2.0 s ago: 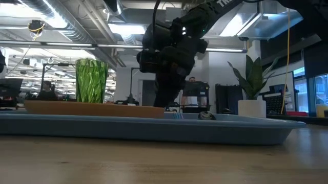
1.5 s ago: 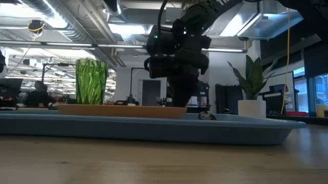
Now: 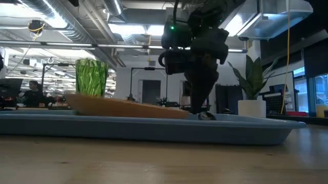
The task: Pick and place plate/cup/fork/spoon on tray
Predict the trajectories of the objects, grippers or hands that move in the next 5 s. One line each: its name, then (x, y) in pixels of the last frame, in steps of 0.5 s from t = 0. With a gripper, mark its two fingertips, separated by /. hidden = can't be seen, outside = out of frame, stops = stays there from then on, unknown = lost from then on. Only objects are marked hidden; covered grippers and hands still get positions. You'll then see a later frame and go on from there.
orange plate: (127, 108) (121, 112) (120, 112) (117, 112) (115, 112) (113, 112) (112, 112) (110, 112) (106, 112) (105, 111) (108, 112)
blue fork: hidden (182, 117) (182, 117) (182, 117) (181, 117) (180, 117) hidden (191, 117) stops
robot's left gripper: (77, 7)/(77, 7) (78, 6)/(78, 6) (78, 6)/(78, 6) (78, 6)/(78, 6) (78, 6)/(78, 6) (76, 4)/(76, 4) (76, 4)/(76, 4) (75, 5)/(75, 5) (55, 3)/(55, 3) (44, 6)/(44, 6) (47, 5)/(47, 5)
robot's right gripper: (195, 112)/(195, 112) (192, 102)/(192, 102) (194, 108)/(194, 108) (187, 109)/(187, 109) (183, 108)/(183, 108) (180, 114)/(180, 114) (188, 124)/(188, 124) (176, 95)/(176, 95) (192, 64)/(192, 64) (153, 99)/(153, 99) (176, 114)/(176, 114)

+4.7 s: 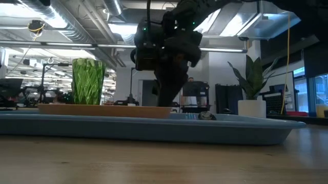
orange plate: (105, 111) (111, 112) (118, 112) (121, 112) (121, 112) (121, 112) (130, 112) (142, 112) (142, 112) stops
green textured cup: (88, 86) (88, 86) (88, 86) (88, 86) (88, 86) (88, 86) (93, 87) (99, 87) stops
blue tray: (141, 127) (141, 127) (141, 127) (141, 127) (141, 127) (141, 127) (148, 127) (157, 126) stops
blue fork: (191, 117) (191, 117) (191, 117) (191, 117) (191, 117) (191, 117) (196, 117) (204, 117) stops
metal spoon: (207, 117) (207, 117) (207, 117) (207, 117) (207, 117) (207, 117) (211, 117) (217, 117) stops
robot's left gripper: (47, 5)/(47, 5) (48, 6)/(48, 6) (39, 7)/(39, 7) (10, 32)/(10, 32) (7, 79)/(7, 79) outside outside stops
robot's right gripper: (162, 112)/(162, 112) (183, 111)/(183, 111) (178, 64)/(178, 64) (213, 50)/(213, 50) (229, 97)/(229, 97) (229, 115)/(229, 115) (231, 119)/(232, 119) (236, 121)/(236, 121) (228, 119)/(228, 119) (220, 116)/(220, 116) (220, 116)/(220, 116)

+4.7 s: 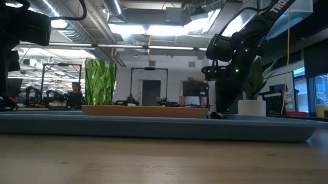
robot's left gripper: outside (2, 93)/(2, 93) (4, 93)/(4, 93) (60, 34)/(60, 34) outside outside outside outside outside (57, 20)/(57, 20) (58, 26)/(58, 26)
robot's right gripper: (218, 115)/(218, 115) (222, 120)/(222, 120) (222, 119)/(222, 119) (223, 65)/(223, 65) (241, 18)/(241, 18) outside outside (278, 1)/(278, 2) (279, 8)/(279, 8) (286, 24)/(285, 24) (283, 25)/(283, 26)

